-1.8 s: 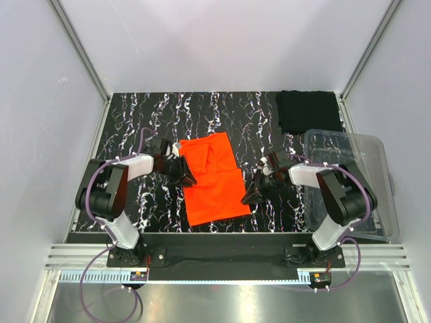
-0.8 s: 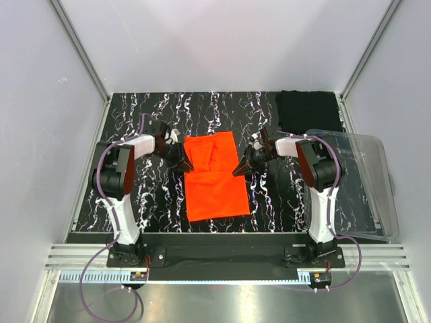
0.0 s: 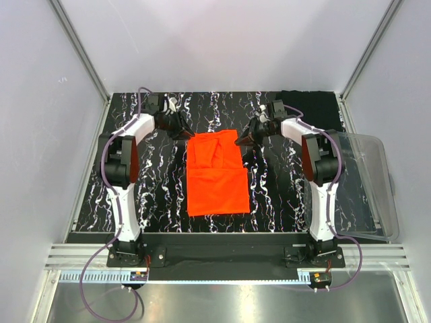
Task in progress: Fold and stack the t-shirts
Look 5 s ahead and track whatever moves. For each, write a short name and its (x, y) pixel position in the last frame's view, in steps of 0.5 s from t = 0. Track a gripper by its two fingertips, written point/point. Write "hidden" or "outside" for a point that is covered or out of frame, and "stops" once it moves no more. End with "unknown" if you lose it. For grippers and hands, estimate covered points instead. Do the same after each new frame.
robot's left gripper: (191, 138)/(194, 135) (192, 138)/(196, 135) (181, 138)/(188, 133) (182, 180)/(193, 176) (181, 202)/(189, 195) (184, 215)/(191, 205) (187, 213)/(192, 204) (188, 210)/(191, 204) (189, 207)/(192, 203) stops
robot's right gripper: (235, 144)/(236, 145) (233, 139)/(234, 140) (244, 134)/(248, 138) (240, 163)/(257, 169) (250, 185)/(269, 193) (239, 197)/(251, 206) (239, 200)/(252, 208) (244, 209)/(253, 217) (240, 208)/(247, 217) (239, 204)/(243, 211) (244, 210)/(244, 210)

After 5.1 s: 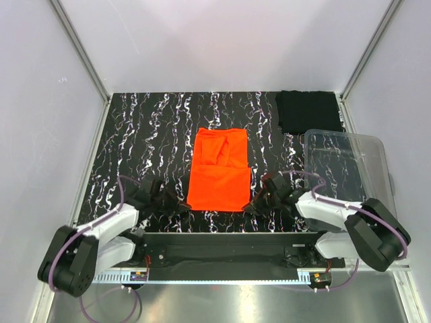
orange t-shirt: (220, 171) (220, 185) (217, 195) (215, 183) (220, 175) (224, 168) (224, 168) (224, 166) (226, 164) (232, 175) (232, 175)
robot's left gripper: (190, 206)/(190, 206) (183, 214)/(183, 214) (176, 219)/(176, 219) (184, 175)/(184, 175) (196, 148)/(196, 148) (200, 131)/(208, 128) (203, 138)/(208, 136) (216, 145)/(219, 143) (222, 138)/(226, 136) (208, 161)/(214, 158) (212, 148)/(217, 146)
robot's right gripper: (244, 209)/(244, 209) (241, 226)/(241, 226) (234, 231)/(234, 231) (239, 187)/(239, 187) (249, 171)/(249, 171) (260, 158)/(267, 164) (244, 155)/(246, 156) (249, 162)/(249, 162) (254, 164)/(254, 164) (254, 152)/(255, 153) (233, 160)/(237, 162)

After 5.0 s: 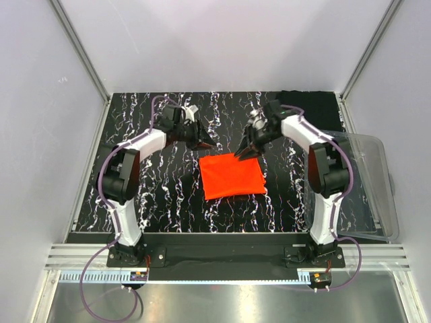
robot's left gripper: (211, 148)/(216, 145) (211, 154)/(215, 151) (211, 147)/(216, 145) (208, 183)/(213, 181) (223, 178)/(228, 176) (216, 192)/(222, 191) (200, 166)/(205, 163) (196, 158)/(200, 155) (189, 154)/(197, 150) (212, 199)/(221, 188) (221, 199)/(227, 187)
robot's right gripper: (236, 157)/(239, 159) (239, 185)/(241, 186) (234, 183)/(236, 184) (237, 197)/(239, 198) (247, 186)/(250, 188) (255, 190)/(257, 192) (245, 155)/(247, 158) (245, 154)/(247, 156) (255, 153)/(262, 158) (258, 180)/(267, 186) (242, 185)/(250, 191)

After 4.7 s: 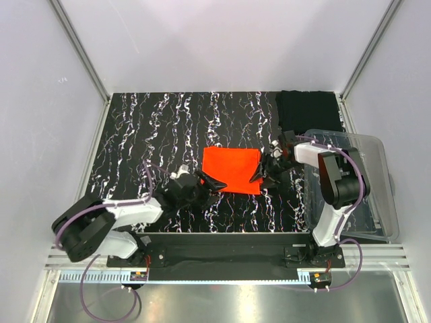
orange t-shirt: (232, 170) (228, 170) (225, 169) (224, 167) (225, 164) (227, 165) (232, 163) (257, 134) (289, 109) (290, 109) (294, 101)
robot's left gripper: (218, 197)/(225, 185) (228, 199)/(233, 188) (241, 195)/(243, 188) (241, 189)/(241, 189) (242, 181)/(242, 181) (244, 180)/(244, 180) (242, 192)/(245, 183) (226, 181)/(234, 179) (214, 190)/(221, 189) (210, 194)/(217, 193) (211, 195)/(218, 195)
robot's right gripper: (250, 182)/(259, 188) (252, 183)/(261, 190) (257, 185)/(266, 193) (251, 176)/(264, 186) (246, 169)/(256, 182) (243, 165)/(250, 177) (246, 161)/(246, 161) (266, 124)/(266, 124) (295, 97)/(295, 97) (298, 97)/(298, 97) (301, 90)/(301, 90)

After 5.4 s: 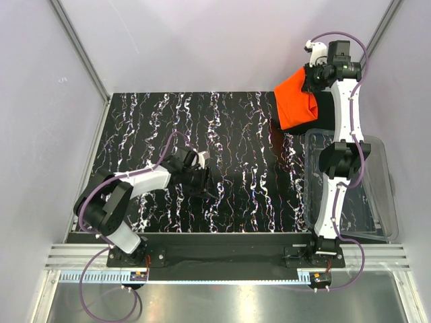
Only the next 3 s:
orange t-shirt: (296, 102) (300, 105) (304, 106) (309, 109) (312, 112) stops
robot's left gripper: (211, 197)/(218, 196) (212, 197)/(219, 196) (214, 196)/(221, 195) (215, 195)/(222, 194) (213, 194)/(220, 193) (200, 201)/(209, 201) (193, 209)/(201, 206)
robot's right gripper: (304, 90)/(304, 90) (307, 94)/(307, 94) (314, 94)/(314, 94) (321, 95)/(321, 95) (320, 93)/(340, 92) (253, 108)/(274, 107) (251, 187)/(268, 197)

